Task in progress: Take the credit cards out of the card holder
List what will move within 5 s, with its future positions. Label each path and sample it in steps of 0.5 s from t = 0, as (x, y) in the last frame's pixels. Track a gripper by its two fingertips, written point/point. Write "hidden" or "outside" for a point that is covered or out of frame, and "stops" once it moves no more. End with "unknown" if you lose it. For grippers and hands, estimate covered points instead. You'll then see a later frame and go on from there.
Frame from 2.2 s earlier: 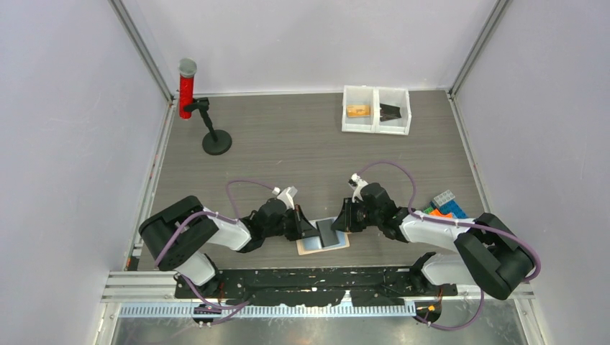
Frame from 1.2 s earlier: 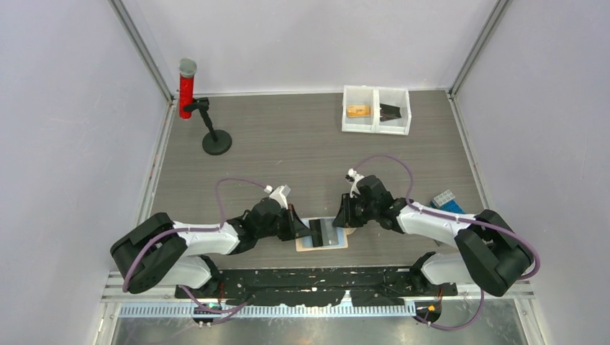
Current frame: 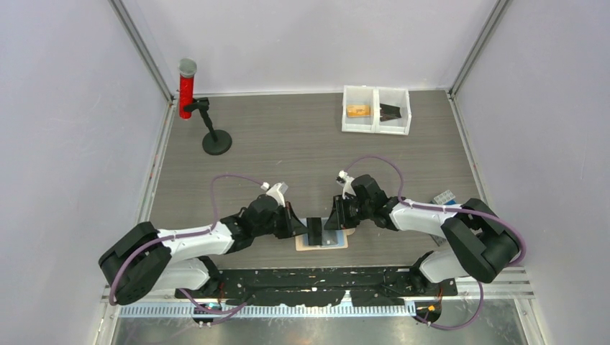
first black credit card: (315, 232) (312, 231) (309, 226) (310, 229) (312, 232) (312, 226) (312, 215) (312, 210) stops
robot's left gripper: (307, 229)/(307, 228) (304, 229)/(304, 229) (301, 223)/(302, 223) (302, 227)/(303, 227) (304, 231)/(304, 231) (298, 223)/(301, 224) (282, 209)/(297, 204) (290, 207)/(302, 197) (298, 208)/(306, 200) (302, 204)/(303, 204) (301, 205)/(301, 205)
robot's right gripper: (325, 228)/(329, 227) (320, 223)/(328, 220) (312, 217)/(320, 207) (314, 217)/(318, 205) (314, 223)/(317, 212) (314, 219)/(314, 219) (315, 208)/(316, 207) (316, 213)/(316, 212) (309, 215)/(310, 215) (306, 223)/(311, 213) (317, 206)/(328, 193)

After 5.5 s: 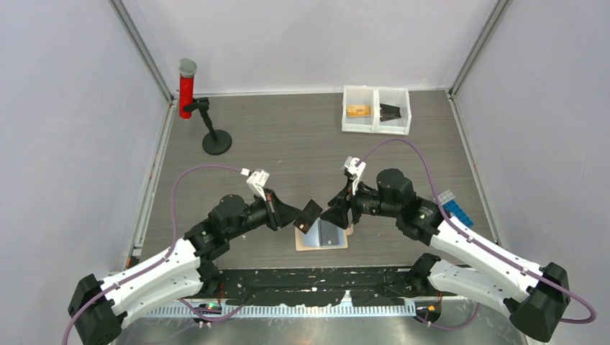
first black credit card: (308, 216) (309, 219) (310, 216) (326, 189) (362, 137) (393, 92) (391, 97) (390, 103) (389, 108) (389, 112) hidden
robot's left gripper: (301, 211)/(302, 211) (303, 213)/(304, 213) (303, 212)/(304, 212) (287, 209)/(305, 215) (266, 200)/(290, 210) (250, 206)/(276, 220) (248, 206)/(274, 220) (246, 204)/(273, 219) (247, 204)/(273, 219) (249, 202)/(275, 217) (252, 205)/(278, 213)
robot's right gripper: (321, 215)/(328, 203) (322, 212)/(328, 203) (323, 210)/(323, 209) (329, 191)/(329, 191) (371, 126)/(371, 126) (398, 93)/(399, 93) (395, 105)/(395, 105) (391, 101)/(392, 101) (390, 104)/(392, 105) (391, 91)/(398, 94) (359, 140)/(367, 141)

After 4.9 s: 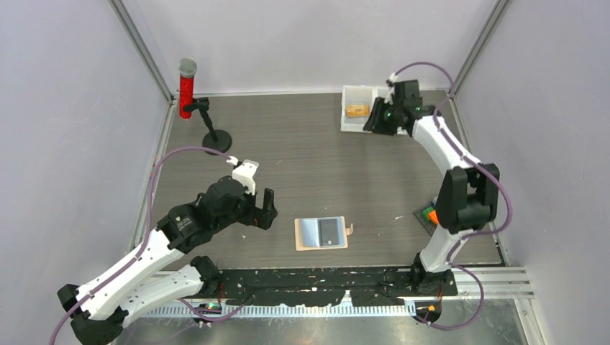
tan card holder: (321, 233) (321, 233) (321, 233) (321, 233) (322, 233) (321, 234) (319, 235) (319, 236) (315, 238) (312, 240) (311, 240)
second black credit card: (328, 232) (328, 232) (328, 232) (328, 232) (328, 232) (328, 232) (326, 233) (325, 234) (322, 236) (316, 238) (312, 238)
robot's left gripper: (250, 202)/(277, 212) (267, 222)/(289, 224) (286, 220)/(305, 221) (302, 218)/(311, 218) (305, 228)/(310, 228) (306, 231)/(311, 231) (303, 233)/(308, 233) (303, 235)/(308, 235) (303, 236)/(308, 236) (303, 234)/(308, 235) (287, 225)/(297, 224)
robot's right gripper: (365, 129)/(374, 131) (347, 195)/(355, 194) (341, 215)/(348, 214) (337, 216)/(345, 215) (332, 221)/(343, 220) (331, 231)/(341, 230) (327, 231)/(336, 230) (325, 232)/(333, 231) (320, 233)/(328, 233) (316, 231)/(322, 231) (309, 233)/(316, 233)

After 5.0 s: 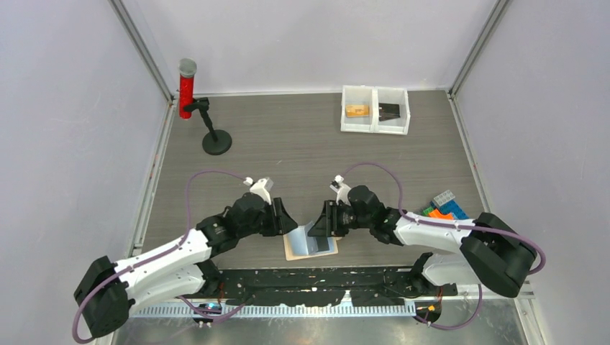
second black credit card: (312, 238) (300, 243) stops
robot's left gripper: (286, 224)/(296, 224) (276, 225)/(287, 224) (283, 232)/(290, 232) (290, 236)/(294, 236) (291, 240)/(293, 240) (289, 242)/(291, 242) stops
robot's right gripper: (308, 234)/(315, 234) (295, 233)/(302, 233) (300, 232)/(307, 231) (304, 235)/(310, 234) (303, 240)/(310, 239) (303, 242)/(309, 241) stops

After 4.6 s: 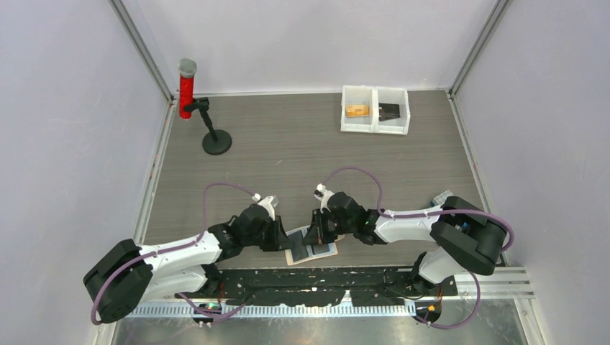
second black credit card: (298, 246) (300, 247) (301, 247) (304, 246) (309, 240) (311, 233) (306, 224) (302, 214) (299, 216) (298, 218) (299, 221)
robot's left gripper: (289, 245)/(292, 245) (288, 245)/(290, 245) (288, 245)/(290, 245) (288, 245)/(290, 245) (288, 245)/(290, 245) (284, 245)/(289, 245) (287, 227)/(302, 225) (281, 212)/(290, 204) (283, 213)/(289, 206) (289, 213)/(289, 213) (286, 213)/(286, 213)
robot's right gripper: (303, 243)/(304, 243) (306, 245)/(307, 244) (307, 245)/(307, 245) (310, 243)/(310, 243) (312, 241)/(312, 241) (320, 232)/(320, 232) (313, 215)/(313, 215) (310, 212)/(310, 212) (304, 220)/(304, 219) (302, 229)/(303, 224) (305, 229)/(313, 214)

